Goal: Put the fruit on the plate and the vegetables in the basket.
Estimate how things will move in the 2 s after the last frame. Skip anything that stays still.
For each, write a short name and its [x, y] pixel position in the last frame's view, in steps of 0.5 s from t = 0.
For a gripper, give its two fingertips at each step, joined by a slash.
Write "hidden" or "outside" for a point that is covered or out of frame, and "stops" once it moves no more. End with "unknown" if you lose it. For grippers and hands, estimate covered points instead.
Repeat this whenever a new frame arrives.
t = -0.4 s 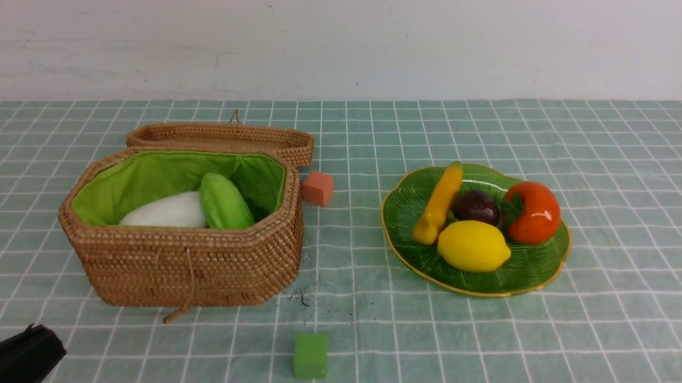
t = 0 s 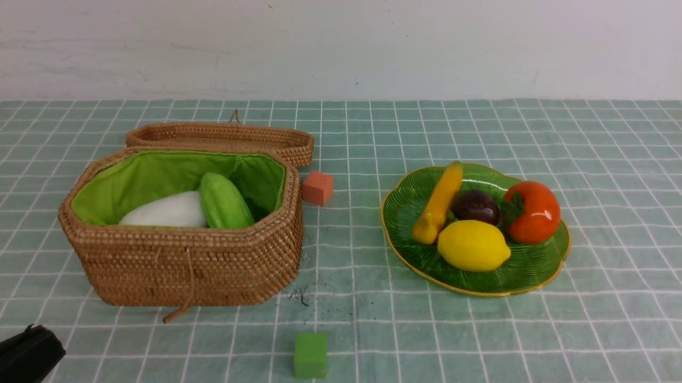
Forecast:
robot's left gripper: [50, 343]/[50, 343] [50, 341]/[51, 341] [7, 365]/[7, 365] outside outside

